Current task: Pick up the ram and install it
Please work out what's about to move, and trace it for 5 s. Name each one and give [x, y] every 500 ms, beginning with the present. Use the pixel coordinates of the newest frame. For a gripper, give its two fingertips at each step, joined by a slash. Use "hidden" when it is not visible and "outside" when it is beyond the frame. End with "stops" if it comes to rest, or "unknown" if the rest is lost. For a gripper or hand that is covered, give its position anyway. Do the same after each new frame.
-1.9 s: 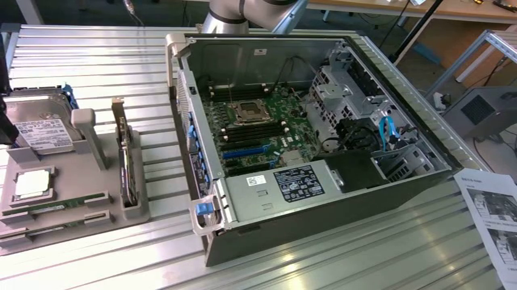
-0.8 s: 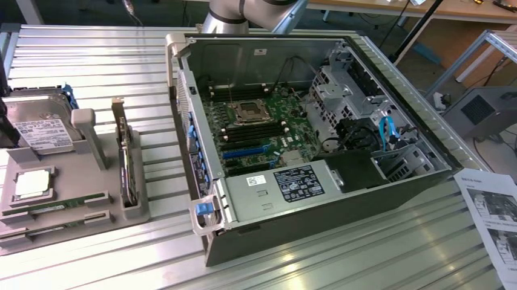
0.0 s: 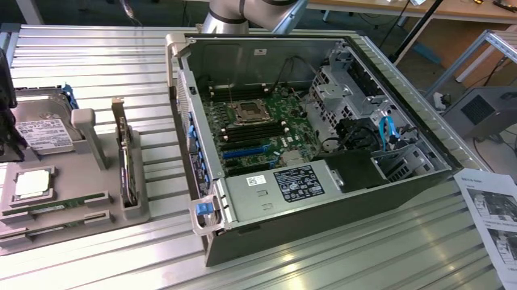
black two-finger gripper: [21, 159]/[26, 146] [23, 165]/[29, 148] [25, 168]/[31, 150] [27, 171]/[33, 153] [30, 173]/[35, 156] [32, 175]/[37, 158] [33, 177]/[38, 160] [35, 179]/[39, 162] [36, 181]/[41, 164] [38, 183]/[43, 166] [40, 185]/[45, 168]

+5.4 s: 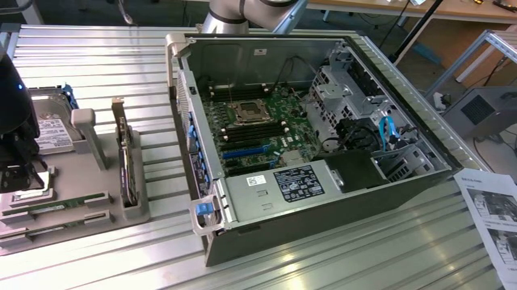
black two-finger gripper: [42, 187]/[46, 170] [44, 188]/[48, 172] [46, 191]/[50, 174] [48, 193]/[51, 176] [48, 193]/[53, 177] [50, 195]/[54, 179] [51, 196]/[54, 180] stops

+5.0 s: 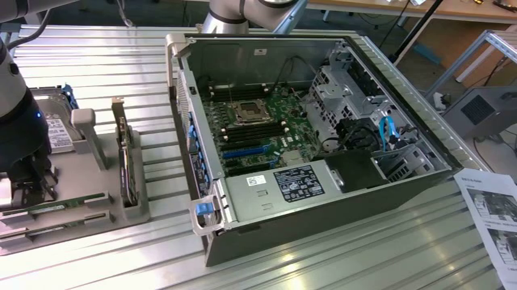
black two-finger gripper: [54, 199]/[57, 184] [54, 199]/[57, 184] [54, 201]/[57, 185] [54, 205]/[57, 188] [55, 209]/[57, 193] [56, 212]/[59, 195] [57, 214]/[60, 198] [58, 217]/[61, 201] [59, 219]/[62, 203] [60, 220]/[64, 205] [61, 222]/[65, 207]

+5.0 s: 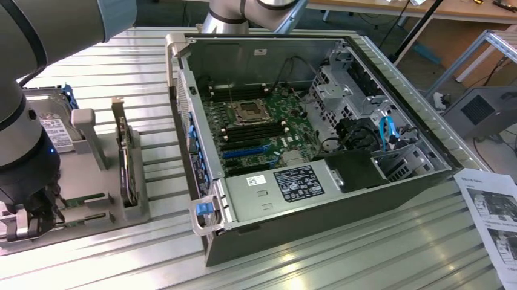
black two-finger gripper: [61, 222]/[65, 207] [63, 224]/[65, 208] [64, 225]/[66, 210] [65, 226]/[67, 211] [65, 227]/[68, 211] [65, 227]/[68, 211] [66, 227]/[68, 212] stops

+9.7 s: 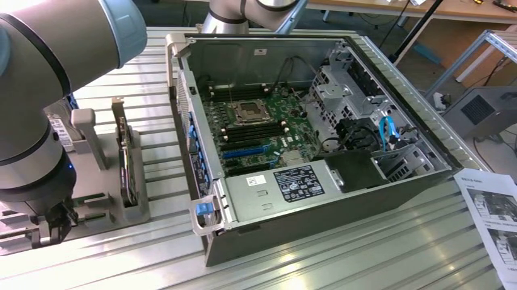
green RAM stick: [51, 227] [51, 227] [51, 227] [50, 227] [49, 226] [47, 224] [45, 223] [43, 221] [41, 219] [39, 217] [36, 215]
black two-finger gripper: [66, 226]/[66, 222] [66, 226]/[66, 222] [66, 225]/[66, 221] [65, 225]/[65, 221] [64, 224]/[64, 220] [63, 223]/[63, 219] [61, 221]/[61, 217] [59, 220]/[59, 215] [57, 217]/[57, 213] [56, 215]/[56, 211] [54, 213]/[54, 209]

